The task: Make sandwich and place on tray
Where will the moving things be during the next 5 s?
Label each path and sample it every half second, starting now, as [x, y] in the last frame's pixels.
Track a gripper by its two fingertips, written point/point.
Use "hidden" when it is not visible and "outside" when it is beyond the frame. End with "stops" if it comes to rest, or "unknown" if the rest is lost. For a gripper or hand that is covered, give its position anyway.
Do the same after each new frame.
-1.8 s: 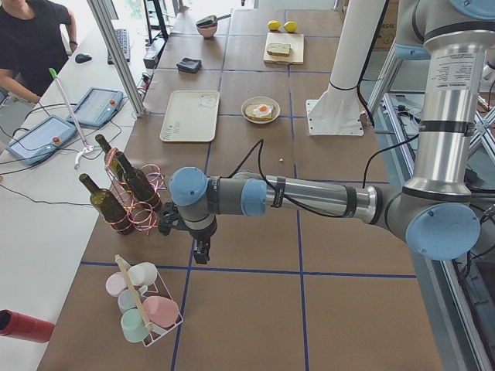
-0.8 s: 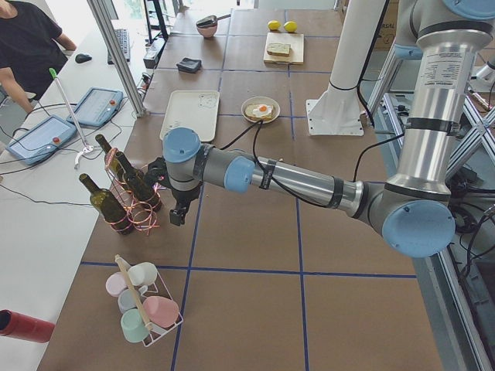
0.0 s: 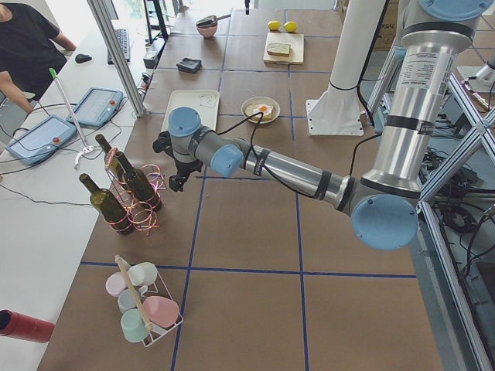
plain bread slice: [278, 49] [278, 49] [278, 49] [278, 49] [278, 49] [278, 49] [278, 49] [279, 49] [279, 49] [271, 50] [264, 51]
robot's left gripper: [182, 187]/[199, 170] [199, 170]/[210, 151] [213, 156]/[219, 137] [217, 149]/[223, 130] stops
robot's right gripper: [250, 20]/[251, 16] [258, 27]/[259, 23] [266, 37]/[268, 33] [274, 47]/[275, 43] [280, 48]/[281, 44] [282, 49]/[283, 45] [283, 51]/[283, 47] [283, 51]/[284, 48] [283, 50]/[283, 49] [280, 47]/[280, 47] [272, 45]/[272, 45]

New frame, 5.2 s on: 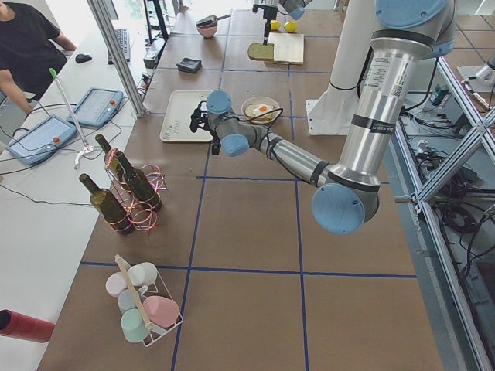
plain bread slice: [261, 52] [261, 69] [261, 86] [261, 100] [258, 104] stops
robot's left gripper: [217, 152]/[222, 133] [217, 153]/[222, 134] [217, 153]/[222, 134] [217, 153]/[222, 134] [217, 153]/[222, 134] [217, 152]/[222, 133] [223, 140]/[227, 122] [243, 129]/[244, 113] [261, 127]/[262, 115] [264, 126]/[264, 119] [263, 125]/[264, 121]
robot's right gripper: [267, 48]/[267, 48] [260, 68]/[260, 68] [266, 90]/[266, 90] [265, 98]/[266, 98] [263, 100]/[263, 100] [260, 101]/[261, 100] [255, 91]/[258, 88] [249, 72]/[251, 66] [246, 56]/[245, 49] [245, 46]/[244, 39] [245, 44]/[244, 37]

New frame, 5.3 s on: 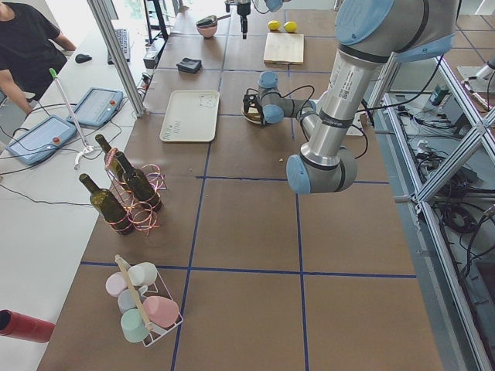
plain bread slice: [258, 106] [253, 101] [247, 97] [223, 99] [199, 101] [184, 104] [183, 107] stops
round plate with egg toast: [261, 110] [255, 104] [249, 100] [226, 101] [203, 103] [188, 105] [187, 108] stops
robot's left gripper: [263, 127]/[263, 122] [261, 124]/[261, 123] [252, 115]/[252, 114] [242, 105]/[242, 104] [219, 108]/[218, 107] [203, 116]/[202, 115] [202, 116]/[201, 115] [207, 121]/[199, 110] [211, 126]/[207, 109] [195, 144]/[200, 128] [174, 174]/[188, 160]
robot's right gripper: [246, 43]/[245, 36] [246, 42]/[245, 35] [250, 33]/[247, 26] [253, 22]/[251, 16] [250, 18]/[250, 13] [249, 16]/[249, 11] [249, 16]/[249, 11] [249, 15]/[249, 10] [249, 15]/[249, 10] stops

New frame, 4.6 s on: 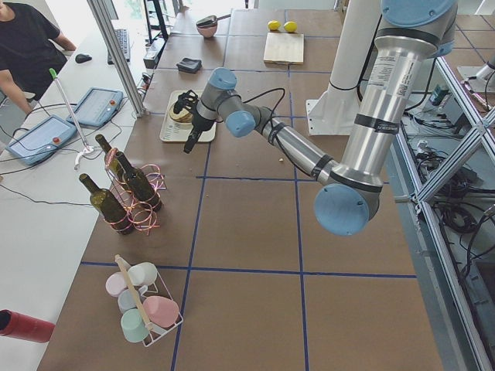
robot's left gripper: [187, 151]/[196, 136] [173, 186]/[189, 171] [179, 229]/[193, 210] [201, 250]/[211, 227] [224, 265]/[233, 238] [224, 266]/[232, 239] [224, 266]/[231, 238] [222, 266]/[230, 238] stops

